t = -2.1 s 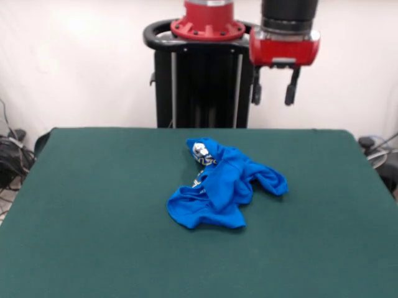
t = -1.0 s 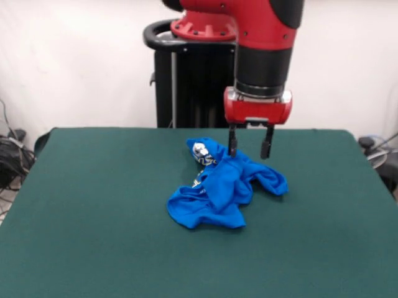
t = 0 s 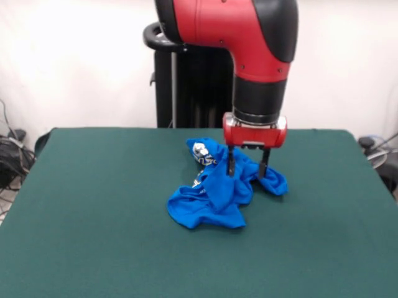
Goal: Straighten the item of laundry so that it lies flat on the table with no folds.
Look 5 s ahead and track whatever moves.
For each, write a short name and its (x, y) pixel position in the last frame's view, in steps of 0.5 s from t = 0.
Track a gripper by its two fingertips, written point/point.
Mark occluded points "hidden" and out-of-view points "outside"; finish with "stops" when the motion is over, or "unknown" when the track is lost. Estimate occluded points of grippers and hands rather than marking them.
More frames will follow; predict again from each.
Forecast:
blue printed T-shirt: (222, 185) (222, 185) (222, 185) (222, 185) (222, 185) (222, 185) (223, 185) (226, 186) (234, 183) (254, 183) (258, 177)
gripper: (259, 175)/(238, 174) (263, 186)/(243, 185) (248, 186)/(229, 184) (239, 172)/(221, 169) (237, 167)/(218, 162) (219, 172)/(200, 167) (215, 178)/(196, 174) (225, 187)/(207, 184) (234, 185)/(221, 184) (257, 177)/(257, 177) (260, 155)/(260, 155)

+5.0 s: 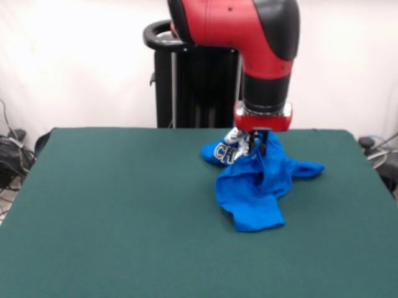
blue printed T-shirt: (258, 177) (243, 169) (198, 158) (132, 140) (87, 123) (109, 122) (170, 146) (215, 174) (221, 174) (261, 160) (270, 159)
gripper: (261, 156)/(261, 156) (243, 133)/(243, 133) (206, 120)/(206, 120) (146, 100)/(146, 100) (96, 82)/(96, 82) (119, 68)/(119, 68) (201, 89)/(201, 89) (236, 127)/(236, 127) (265, 136)/(265, 136) (302, 123)/(302, 123) (328, 107)/(318, 110)

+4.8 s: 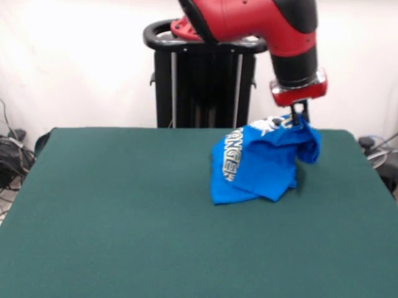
blue printed T-shirt: (263, 159) (280, 159) (290, 160) stops
gripper: (308, 120)/(308, 120) (332, 104)/(314, 110) (320, 77)/(299, 83) (302, 84)/(281, 89) (301, 126)/(279, 128) (288, 131)/(268, 131) (260, 116)/(240, 114) (247, 132)/(228, 129) (236, 142)/(218, 140) (242, 141)/(225, 140) (253, 144)/(237, 144)

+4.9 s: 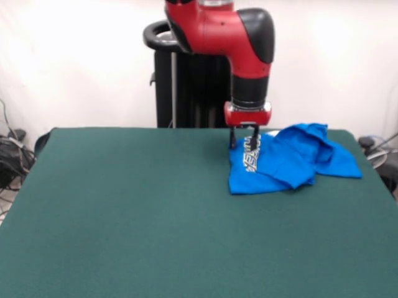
blue printed T-shirt: (290, 160) (291, 160) (272, 156) (255, 159) (235, 165) (207, 167) (180, 168) (155, 168) (145, 171) stops
gripper: (253, 144)/(237, 144) (248, 144)/(248, 144) (240, 120)/(240, 120) (218, 118)/(218, 118) (199, 138)/(199, 138) (166, 143)/(166, 143) (140, 143)/(140, 143) (113, 137)/(113, 137) (110, 132)/(96, 133) (142, 122)/(120, 122) (208, 124)/(187, 126)

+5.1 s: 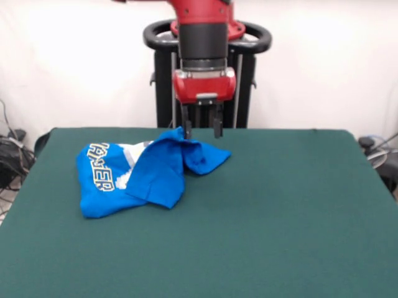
blue printed T-shirt: (144, 172) (144, 172) (145, 171) (145, 172) (146, 172) (147, 171) (161, 167) (169, 167) (174, 168) stops
gripper: (218, 134)/(198, 136) (193, 145)/(173, 144) (173, 127)/(154, 123) (175, 133)/(157, 129) (169, 148)/(152, 144) (178, 143)/(171, 142) (195, 133)/(195, 133) (207, 134)/(207, 134) (217, 139)/(217, 139) (217, 135)/(217, 135) (212, 138)/(210, 138)

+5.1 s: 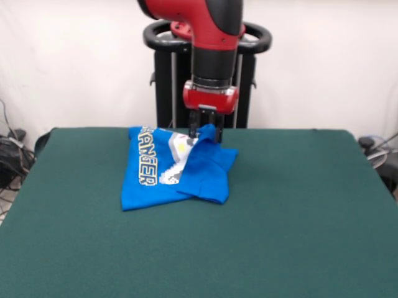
blue printed T-shirt: (177, 166) (177, 166) (177, 166) (178, 167) (180, 168) (182, 169) (185, 171) stops
gripper: (216, 139)/(201, 137) (212, 140)/(195, 138) (212, 147)/(195, 144) (219, 152)/(202, 150) (223, 152)/(206, 150) (227, 152)/(209, 150) (234, 150)/(216, 148) (234, 152)/(215, 150) (232, 157)/(213, 155) (232, 156)/(214, 154) (243, 141)/(225, 140)

